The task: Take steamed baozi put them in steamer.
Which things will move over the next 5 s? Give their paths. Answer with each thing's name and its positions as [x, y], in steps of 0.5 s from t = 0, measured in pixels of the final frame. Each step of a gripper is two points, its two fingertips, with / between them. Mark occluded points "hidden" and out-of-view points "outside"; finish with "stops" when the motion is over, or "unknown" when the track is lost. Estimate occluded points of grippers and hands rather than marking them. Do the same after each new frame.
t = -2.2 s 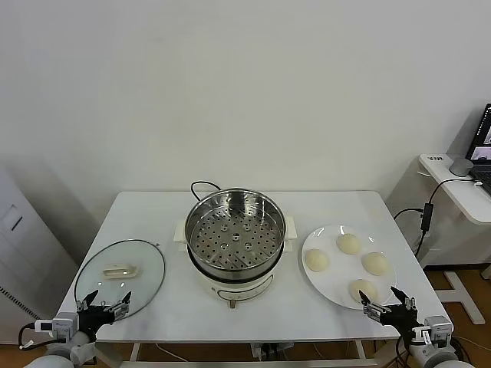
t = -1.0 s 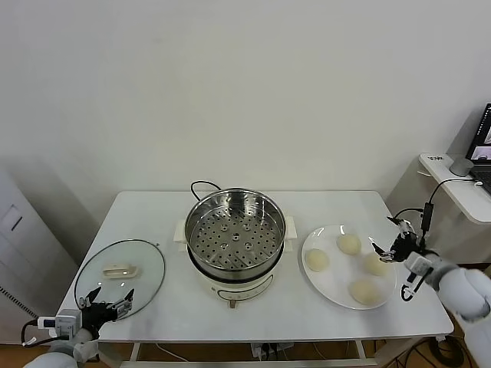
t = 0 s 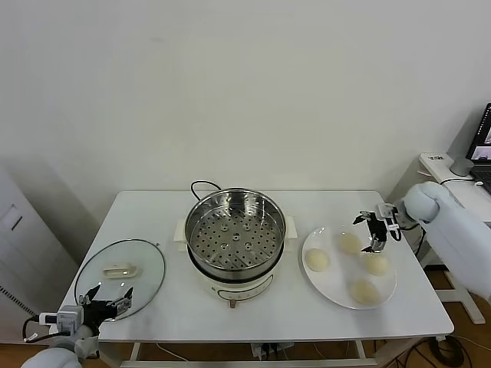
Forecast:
white round baozi: [349, 244] [349, 244] [349, 244] [344, 228] [319, 200] [271, 179] [242, 192] [238, 209] [237, 214] stops
robot's right gripper: [355, 225]/[362, 250] [351, 231]/[359, 255] [347, 237]/[352, 253] [347, 228]/[351, 241] [307, 181]/[315, 195] [246, 174]/[260, 185] [231, 199]/[248, 205] [231, 212]/[248, 216] [228, 215]/[245, 219] [229, 202]/[256, 211] [262, 178]/[287, 193]

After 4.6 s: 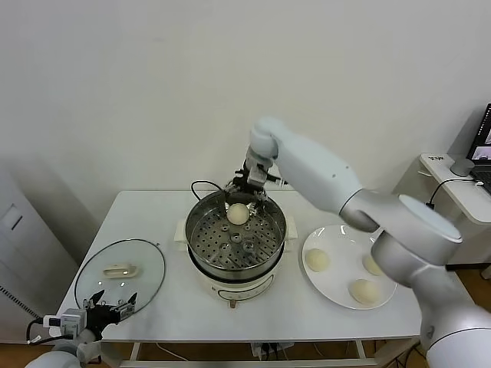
white round baozi: [317, 260] [317, 260] [317, 260] [317, 260] [317, 260] [316, 259] [319, 254] [315, 213] [275, 191] [252, 200] [235, 215]
robot's right gripper: [232, 195]/[258, 205] [272, 179]/[297, 196] [309, 203]/[324, 226] [315, 230]/[326, 253] [316, 245]/[325, 268] [316, 254]/[320, 268] [321, 246]/[325, 258] [315, 201]/[320, 214] [269, 183]/[271, 196] [236, 201]/[237, 214] [222, 217]/[221, 229]

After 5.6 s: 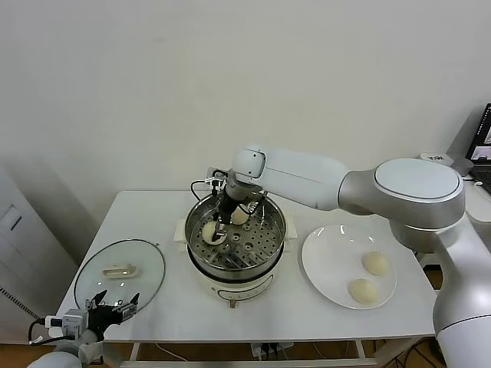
white round baozi: [364, 291] [364, 291] [364, 291] [364, 291] [364, 290] [365, 289] [365, 288] [352, 260] [308, 215] [256, 214] [235, 245]
robot's right gripper: [217, 224]/[216, 242] [230, 203]/[230, 228] [301, 200]/[307, 225] [350, 234]/[361, 260] [359, 263]/[373, 289] [358, 276]/[372, 301] [363, 285]/[371, 300] [351, 249]/[359, 263] [297, 199]/[308, 212] [245, 216]/[261, 223] [227, 249]/[245, 250]

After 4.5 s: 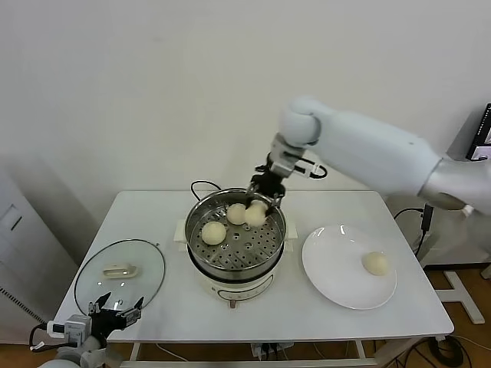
white round baozi: [256, 214] [235, 245] [233, 258] stops
white round baozi: [376, 263] [376, 263] [376, 263] [376, 263] [376, 263] [376, 263] [376, 263] [376, 263] [376, 263] [377, 256] [348, 223]
robot's right gripper: [245, 216]/[261, 223] [227, 249]/[245, 250] [225, 263]/[244, 262] [221, 249]/[252, 249] [265, 191]/[293, 203] [336, 193]/[356, 215] [369, 228]/[385, 252] [372, 245]/[386, 269] [373, 257]/[382, 274] [377, 254]/[383, 266] [346, 217]/[350, 229]

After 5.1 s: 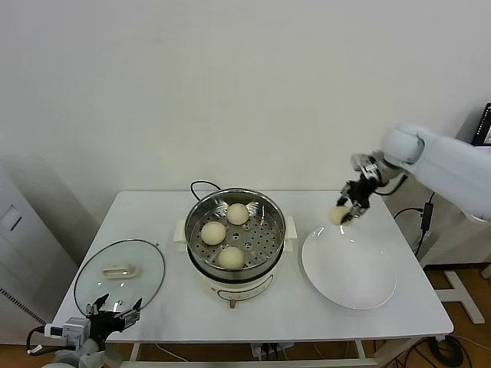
white round baozi: [341, 215] [301, 201] [270, 208] [262, 222] [262, 232] stops
robot's left gripper: [107, 297]/[139, 300] [108, 296]/[140, 299] [108, 297]/[139, 300] [107, 296]/[139, 299] [107, 296]/[138, 298] [106, 297]/[138, 300] [106, 291]/[137, 293] [107, 290]/[139, 292] [94, 282]/[126, 289] [89, 268]/[113, 285] [103, 261]/[113, 279]
robot's right gripper: [338, 210]/[342, 222] [297, 195]/[300, 209] [271, 204]/[273, 217] [263, 219]/[265, 233] [263, 224]/[265, 243] [264, 207]/[266, 232] [267, 172]/[259, 193] [313, 154]/[295, 168] [352, 192]/[328, 198] [374, 221]/[348, 222] [377, 233]/[351, 233]

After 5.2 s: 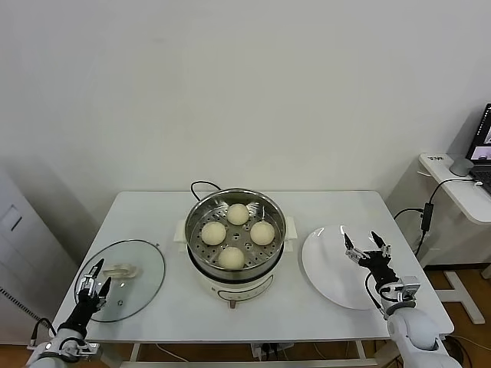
glass lid with cream handle: [120, 280] [120, 280] [118, 278] [114, 273] [105, 246] [120, 224] [156, 222] [188, 220] [216, 220] [231, 225] [235, 227]
robot's left gripper: [102, 261]/[110, 279] [109, 253]/[115, 270] [113, 253]/[118, 265] [112, 253]/[113, 255] [102, 227]/[103, 228] [114, 200]/[115, 202] [150, 196]/[151, 197] [187, 195]/[187, 196] [212, 193]/[212, 195] [227, 198]/[227, 200] [232, 201]/[232, 203]

